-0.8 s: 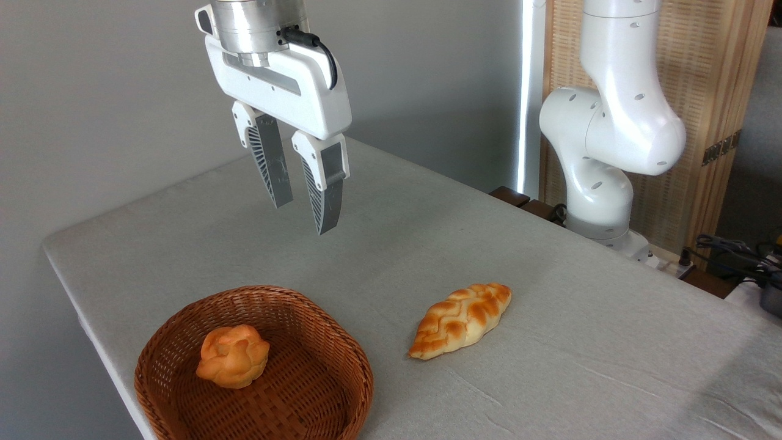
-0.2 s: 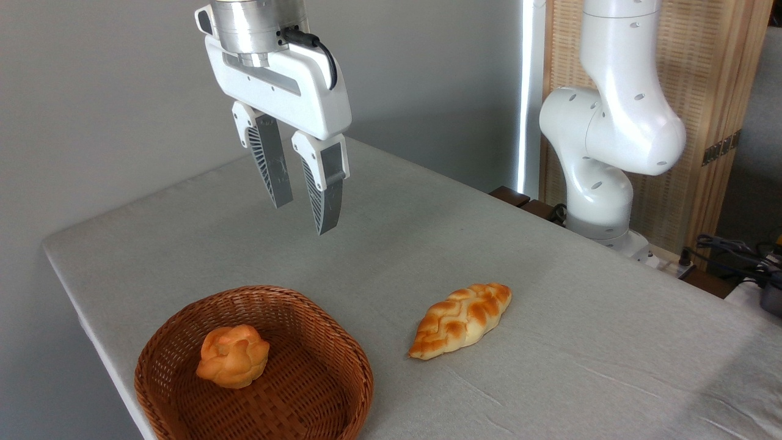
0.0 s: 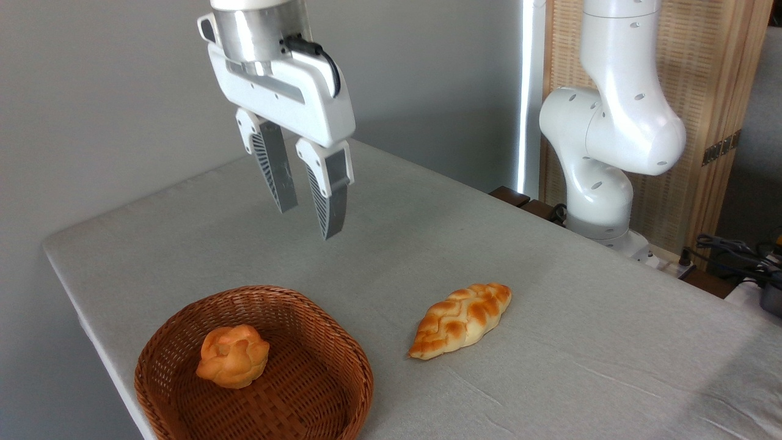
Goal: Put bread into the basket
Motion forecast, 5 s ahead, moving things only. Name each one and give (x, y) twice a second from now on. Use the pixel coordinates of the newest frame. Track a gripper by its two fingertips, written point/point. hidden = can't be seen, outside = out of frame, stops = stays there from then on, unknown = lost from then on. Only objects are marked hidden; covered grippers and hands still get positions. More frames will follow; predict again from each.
long braided bread loaf: (461, 320) (461, 320) (461, 320) (461, 321) (461, 321) (433, 304) (366, 289) (303, 316) (277, 341) (275, 362) (274, 384)
white robot gripper with gray fingers: (287, 211)/(330, 240) (362, 249)/(409, 281) (434, 279)/(477, 309) (444, 289)/(481, 314) (454, 300)/(485, 320) (434, 288)/(463, 304) (373, 271)/(402, 289) (315, 299)/(343, 320) (285, 305)/(314, 331) (272, 296)/(307, 329) (260, 287)/(299, 328)

